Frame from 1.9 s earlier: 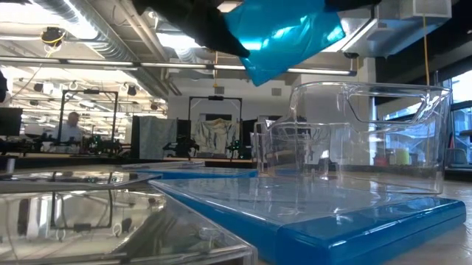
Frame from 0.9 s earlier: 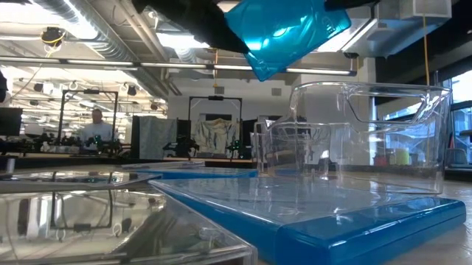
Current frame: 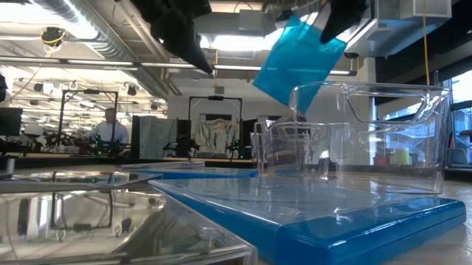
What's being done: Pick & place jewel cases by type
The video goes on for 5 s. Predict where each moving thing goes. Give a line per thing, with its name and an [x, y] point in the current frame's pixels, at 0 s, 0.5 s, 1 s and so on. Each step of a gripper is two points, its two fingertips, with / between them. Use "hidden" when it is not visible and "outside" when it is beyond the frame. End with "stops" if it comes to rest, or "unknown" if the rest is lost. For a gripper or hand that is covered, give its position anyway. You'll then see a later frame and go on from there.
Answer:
translucent blue disc case: [299, 65] [298, 116] [294, 138] [286, 141] [288, 150] [290, 160] [292, 170] stops
robot's left gripper: [211, 73]/[209, 72] [211, 73]/[210, 72] [212, 72]/[210, 70] [212, 72]/[210, 69] [209, 78]/[207, 76] [207, 83]/[206, 79] [175, 107]/[176, 104] [146, 115]/[141, 120] [129, 113]/[117, 119] [123, 133]/[108, 139] [120, 129]/[109, 135]
robot's right gripper: [321, 44]/[321, 45] [312, 90]/[311, 91] [302, 114]/[301, 115] [292, 114]/[290, 116] [278, 111]/[276, 111] [270, 107]/[272, 109] [246, 88]/[250, 95] [229, 72]/[234, 85] [212, 85]/[218, 100] [204, 86]/[210, 102] [207, 89]/[211, 104]

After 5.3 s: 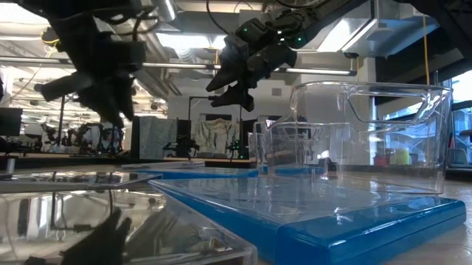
robot's left gripper: [134, 122]/[125, 128] [131, 140]/[117, 148] [124, 150]/[110, 159] [123, 164]/[110, 176] [122, 164]/[110, 176] [123, 163]/[111, 175] [123, 163]/[111, 175] [123, 163]/[111, 175] [130, 161]/[118, 173] [132, 158]/[126, 165] [136, 148]/[131, 154]
robot's right gripper: [207, 90]/[212, 105] [207, 89]/[212, 105] [207, 90]/[212, 105] [201, 82]/[205, 99] [194, 94]/[200, 108] [194, 104]/[200, 114] [188, 142]/[193, 145] [184, 161]/[188, 161] [186, 164]/[191, 164] [188, 165]/[193, 165] [187, 160]/[192, 161]

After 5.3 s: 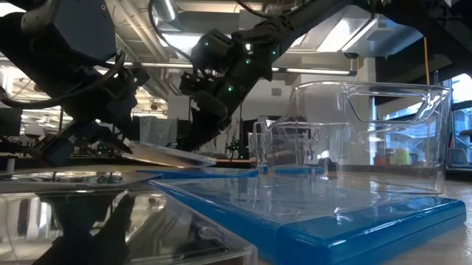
clear jewel case with dark insert: [170, 155] [170, 155] [171, 155] [176, 147] [182, 138] [200, 95] [248, 46] [305, 39] [354, 63] [338, 98] [330, 134]
robot's left gripper: [138, 146]/[133, 152] [136, 148]/[134, 151] [137, 148]/[135, 151] [144, 139]/[142, 141] [151, 125]/[149, 127] [165, 77]/[164, 79] [215, 46]/[215, 49] [264, 39]/[264, 42] [304, 59]/[304, 62] [296, 92]/[296, 94] [288, 119]/[287, 122]
robot's right gripper: [182, 150]/[186, 151] [196, 126]/[201, 125] [202, 56]/[208, 60] [228, 36]/[234, 40] [271, 34]/[278, 34] [289, 54]/[296, 54] [306, 50]/[310, 57] [321, 66]/[326, 74] [323, 70]/[327, 77] stops

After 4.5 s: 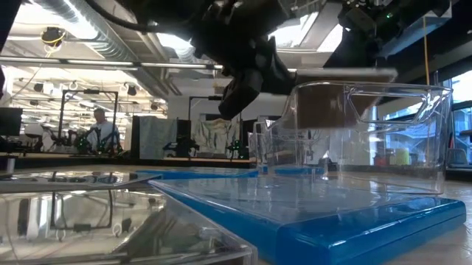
clear jewel case with dark insert: [338, 98] [330, 134] [332, 145] [330, 155] [337, 173] [339, 177] stops
robot's left gripper: [296, 92]/[296, 94] [288, 119]/[287, 122] [289, 117]/[288, 123] [287, 110]/[285, 123] [265, 73]/[263, 85] [220, 104]/[210, 108] [205, 133]/[194, 138] [177, 165]/[174, 169] [182, 167]/[181, 169] [180, 167]/[181, 168] [168, 170]/[169, 171]
robot's right gripper: [323, 70]/[328, 77] [323, 70]/[327, 77] [323, 70]/[327, 77] [323, 70]/[327, 77] [324, 71]/[328, 78] [324, 71]/[328, 78] [320, 70]/[324, 77] [307, 77]/[312, 83] [290, 55]/[291, 65] [249, 50]/[249, 58] [225, 91]/[225, 94]

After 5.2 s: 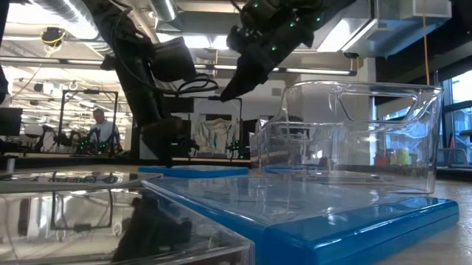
translucent blue disc case: [194, 172] [187, 172] [171, 172] [165, 172] [170, 172] [176, 173] [178, 174] [183, 174] [185, 173] stops
robot's left gripper: [161, 173]/[162, 174] [151, 177]/[152, 178] [135, 176]/[136, 177] [137, 170]/[138, 171] [149, 165]/[150, 165] [124, 153]/[123, 154] [132, 170]/[129, 172] [157, 158]/[141, 173] stops
robot's right gripper: [222, 97]/[222, 101] [219, 117]/[219, 120] [210, 103]/[206, 108] [193, 130]/[193, 130] [197, 166]/[199, 164] [206, 171]/[208, 168] [206, 171]/[208, 168] [207, 171]/[208, 169] [206, 169]/[207, 166] [209, 144]/[216, 139] [222, 172]/[230, 166]

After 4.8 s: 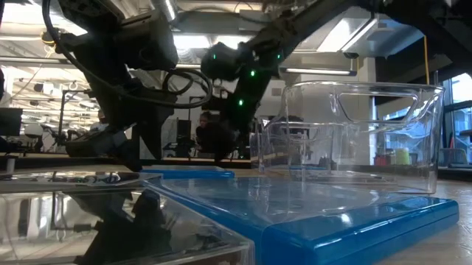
translucent blue disc case: [299, 168] [296, 168] [285, 169] [272, 169] [266, 169] stops
clear jewel case with dark insert: [341, 177] [342, 178] [346, 178] [348, 178] [348, 178] [348, 178] [352, 178] stops
translucent blue disc case: [187, 173] [190, 170] [202, 161] [203, 152] [198, 146] [201, 130] [221, 101] [223, 60] [219, 18] [228, 21] [235, 21]
clear plastic bin: [353, 138] [354, 137] [359, 136] [362, 136] [362, 136] [362, 136] [366, 137] stops
clear plastic bin: [291, 148] [289, 148] [282, 147] [276, 147] stops
robot's left gripper: [158, 162]/[142, 176] [159, 162]/[142, 176] [177, 157]/[161, 171] [174, 153]/[166, 162] [173, 142]/[170, 145] [177, 109]/[176, 110] [194, 85]/[193, 85] [201, 68]/[201, 68] [215, 30]/[215, 30] [222, 41]/[222, 40] [229, 39]/[229, 38]
robot's right gripper: [217, 161]/[225, 156] [217, 174]/[224, 170] [212, 174]/[218, 170] [213, 174]/[220, 169] [215, 146]/[220, 140] [241, 63]/[247, 63] [273, 53]/[278, 60] [281, 58]/[286, 64] [283, 61]/[287, 65] [271, 34]/[269, 44] [263, 29]/[261, 40]

